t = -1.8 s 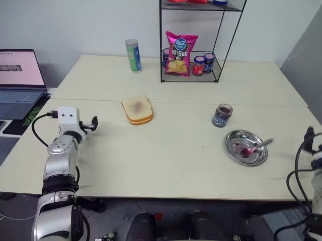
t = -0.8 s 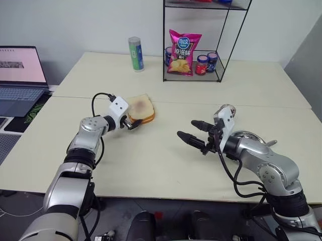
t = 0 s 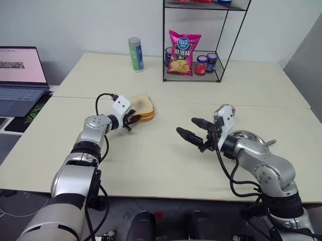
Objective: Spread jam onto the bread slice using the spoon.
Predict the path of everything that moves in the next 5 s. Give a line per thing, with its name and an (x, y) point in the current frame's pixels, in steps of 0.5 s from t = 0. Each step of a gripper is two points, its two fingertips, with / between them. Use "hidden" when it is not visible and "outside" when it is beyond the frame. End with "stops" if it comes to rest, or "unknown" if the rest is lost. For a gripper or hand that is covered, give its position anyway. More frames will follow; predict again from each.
slice of white bread: (138, 106) (160, 116) (182, 133) (186, 139) stops
left gripper: (135, 110)/(141, 116) (154, 117)/(156, 120) (175, 135)/(176, 137) (173, 140)/(174, 152) (177, 126)/(183, 147) (198, 129)/(204, 153) (201, 129)/(207, 154) (201, 129)/(207, 153) stops
right gripper: (176, 129)/(191, 119) (188, 129)/(203, 119) (198, 133)/(213, 124) (212, 135)/(228, 128) (258, 134)/(277, 137) (272, 134)/(276, 132) (265, 134)/(265, 130) (263, 134)/(263, 130) (262, 134)/(263, 130) (261, 137)/(261, 133) (260, 138)/(259, 135)

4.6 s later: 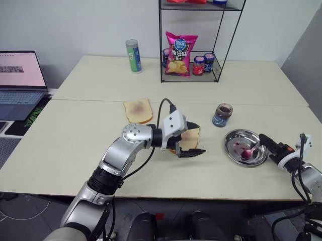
metal spoon: (254, 149) (253, 149) (258, 152) (251, 130) (243, 108) (234, 98) (230, 102) (228, 103) (230, 103) (232, 103) (233, 102)
left gripper: (200, 127)/(206, 151) (199, 127)/(206, 151) (200, 128)/(206, 152) (197, 121)/(205, 144) (194, 114)/(204, 135) (192, 109)/(204, 130) stops
right gripper: (260, 138)/(260, 135) (260, 138)/(259, 135) (264, 138)/(264, 135) (255, 113)/(256, 110) (247, 88)/(249, 85) (237, 77)/(239, 74) (233, 83)/(235, 80) (233, 87)/(235, 83) (237, 89)/(238, 86) (241, 90)/(242, 87) (242, 89)/(245, 85)

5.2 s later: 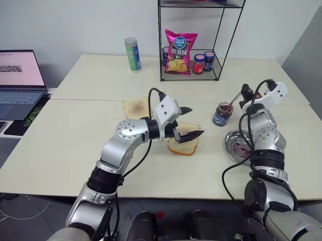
metal spoon: (233, 101) (234, 100) (236, 100) (236, 98) (221, 97) (185, 113) (182, 121) (181, 120) (181, 122) (184, 128) (190, 127)
left gripper: (193, 110)/(204, 131) (193, 110)/(204, 132) (193, 111)/(204, 132) (192, 111)/(203, 134) (178, 118)/(189, 140) (155, 137)/(167, 157) (154, 138)/(167, 157) (155, 137)/(167, 156) (155, 136)/(168, 156) (156, 136)/(168, 155) (158, 134)/(170, 154)
right gripper: (242, 88)/(245, 84) (245, 86)/(248, 82) (248, 85)/(250, 81) (248, 84)/(251, 79) (234, 83)/(237, 78) (188, 94)/(189, 90) (178, 101)/(178, 98) (179, 101)/(179, 97) (181, 102)/(181, 99) (187, 111)/(187, 108) (191, 109)/(191, 105)

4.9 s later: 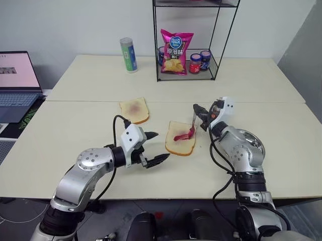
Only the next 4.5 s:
metal spoon: (193, 126) (176, 131) (190, 128) (185, 125) (182, 127) (192, 124) (225, 107) (258, 133) (257, 143) (255, 145)
left gripper: (158, 134)/(170, 154) (158, 134)/(170, 154) (158, 134)/(171, 153) (158, 134)/(171, 153) (159, 134)/(171, 153) (160, 133)/(172, 153) (178, 124)/(185, 148) (200, 131)/(203, 157) (211, 133)/(214, 159) (213, 131)/(216, 156)
right gripper: (194, 107)/(195, 104) (178, 113)/(178, 109) (192, 111)/(192, 107) (187, 106)/(187, 102) (185, 109)/(185, 106) (194, 105)/(195, 102) (236, 88)/(238, 84) (271, 119)/(274, 115) (272, 130)/(276, 125) (274, 126)/(278, 119)

